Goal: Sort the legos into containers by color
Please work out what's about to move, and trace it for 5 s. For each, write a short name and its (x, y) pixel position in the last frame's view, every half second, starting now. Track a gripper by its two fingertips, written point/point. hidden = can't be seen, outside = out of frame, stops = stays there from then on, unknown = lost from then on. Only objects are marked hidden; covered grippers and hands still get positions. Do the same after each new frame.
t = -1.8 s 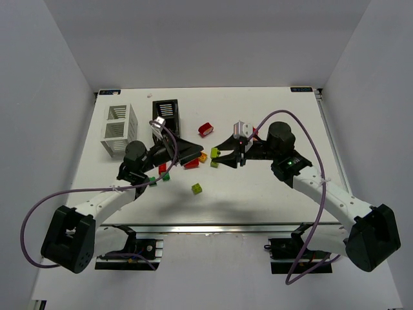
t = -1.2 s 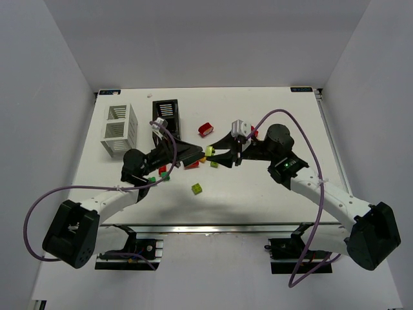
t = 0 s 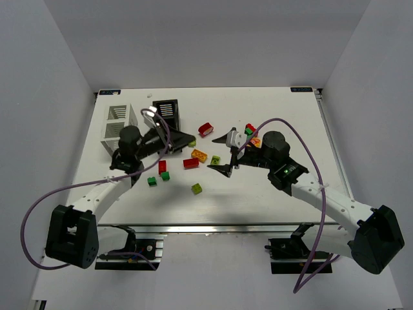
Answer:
lime green lego brick: (192, 142) (154, 128) (120, 115) (118, 113) (117, 112) hidden hidden hidden hidden hidden hidden
robot's left gripper: (193, 140)/(194, 137) (144, 110)/(150, 106) (112, 114)/(118, 110) (112, 112)/(119, 109) (109, 112)/(119, 106) (111, 110)/(121, 103) (128, 139)/(139, 130) (136, 161)/(147, 153) (138, 170)/(148, 161) (137, 174)/(146, 164) (141, 176)/(150, 167)
robot's right gripper: (207, 164)/(212, 141) (217, 159)/(217, 159) (221, 161)/(221, 159) (222, 164)/(223, 158) (220, 166)/(221, 154) (217, 156)/(220, 145) (217, 157)/(225, 147) (211, 162)/(227, 159) (210, 162)/(226, 162) (211, 160)/(224, 161) (214, 159)/(223, 159)

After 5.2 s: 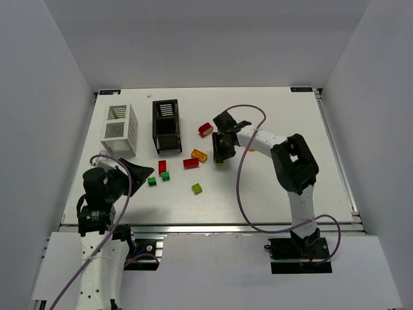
lime green lego brick: (219, 160) (214, 158) (211, 158) (210, 161) (210, 166) hidden hidden (187, 161) (136, 124) (115, 112) (115, 111)
robot's left gripper: (145, 178)/(152, 168) (152, 178)/(157, 169) (170, 171)/(175, 163) (199, 163)/(207, 158) (202, 165)/(210, 162) (205, 169)/(212, 167) (208, 166)/(211, 165) (188, 162)/(193, 161) (133, 121)/(138, 118) (109, 110)/(113, 105) (110, 109)/(113, 105)
robot's right gripper: (216, 159)/(223, 159) (216, 160)/(221, 159) (209, 161)/(209, 154) (207, 164)/(206, 155) (208, 171)/(206, 162) (206, 174)/(204, 165) (205, 172)/(203, 163) (205, 176)/(204, 154) (209, 175)/(209, 174) (210, 172)/(210, 172) (211, 171)/(211, 171)

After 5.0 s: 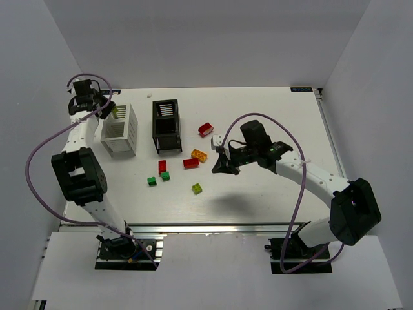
square lime green lego brick: (197, 189) (197, 189) (197, 189) (197, 189) (197, 189) (197, 189) (197, 189) (198, 189) (193, 174) (154, 132) (129, 116)
robot's left gripper: (110, 109)/(113, 105) (110, 110)/(115, 103) (112, 108)/(116, 102) (144, 131)/(155, 123) (177, 180)/(191, 174) (186, 188)/(202, 183) (190, 190)/(205, 185) (195, 188)/(202, 186) (197, 172)/(204, 171) (142, 125)/(149, 121) (113, 117)/(119, 112)
robot's right gripper: (212, 171)/(212, 171) (212, 172)/(212, 171) (213, 177)/(213, 164) (233, 154)/(240, 141) (240, 156)/(246, 150) (242, 160)/(248, 153) (242, 162)/(248, 155) (242, 162)/(248, 155) (244, 159)/(245, 158) (244, 159)/(244, 159) (244, 162)/(244, 162)

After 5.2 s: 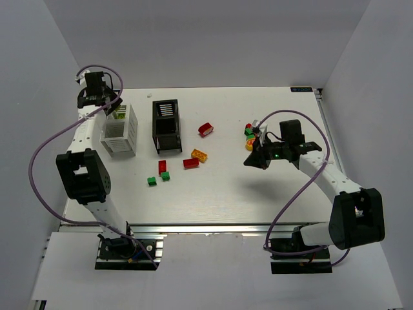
robot's left gripper: (111, 107)/(117, 102) (112, 111)/(117, 106) (109, 113)/(119, 104) (108, 112)/(118, 103) (114, 142)/(128, 130) (125, 172)/(138, 160) (132, 188)/(145, 175) (133, 190)/(145, 177) (131, 188)/(143, 175) stops
robot's right gripper: (244, 163)/(244, 163) (244, 163)/(244, 163) (244, 163)/(244, 162) (245, 161)/(246, 159) (246, 156)/(257, 144) (251, 142)/(261, 130) (228, 155)/(231, 145) (195, 172)/(197, 166) (162, 179)/(174, 170) stops

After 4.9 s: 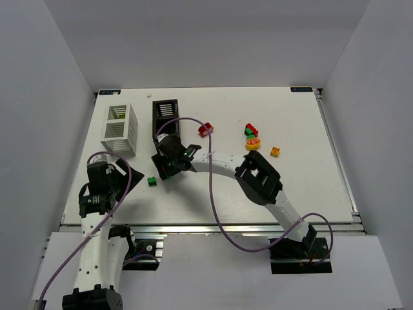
robot's left gripper: (130, 188)/(142, 175) (129, 188)/(142, 175) (127, 188)/(139, 174) (128, 188)/(139, 174) (128, 188)/(139, 174) (128, 188)/(139, 175) (128, 188)/(139, 175) (129, 187)/(140, 175) (141, 187)/(152, 177) (141, 185)/(155, 178) (144, 183)/(156, 178)
robot's right gripper: (161, 177)/(173, 170) (162, 176)/(169, 172) (172, 181)/(176, 175) (168, 142)/(170, 135) (165, 112)/(170, 107) (165, 108)/(170, 104) (163, 107)/(169, 103) (160, 108)/(170, 100) (192, 102)/(196, 93) (225, 138)/(228, 130) (229, 141)/(232, 132)

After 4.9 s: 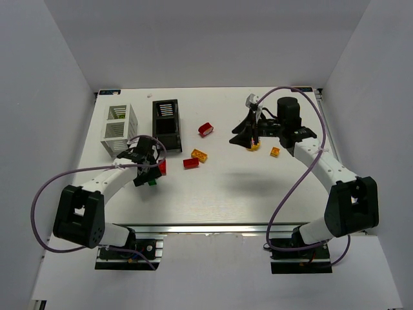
small dark green lego brick: (152, 181) (152, 181) (153, 181) hidden (169, 117) (164, 104) (167, 109) (170, 113) stops
robot's left gripper: (143, 183)/(156, 178) (147, 181)/(157, 177) (149, 180)/(156, 178) (155, 157)/(162, 154) (166, 111)/(174, 109) (157, 98)/(164, 95) (156, 104)/(167, 99) (155, 107)/(162, 104) (138, 154)/(153, 147) (132, 175)/(148, 167) (131, 176)/(147, 168)
robot's right gripper: (229, 140)/(232, 132) (230, 142)/(232, 134) (231, 143)/(234, 134) (233, 142)/(233, 142) (237, 150)/(237, 150) (242, 151)/(242, 151) (243, 152)/(246, 146) (248, 140)/(254, 136) (245, 125)/(255, 119) (246, 128)/(254, 125) (243, 131)/(254, 125)

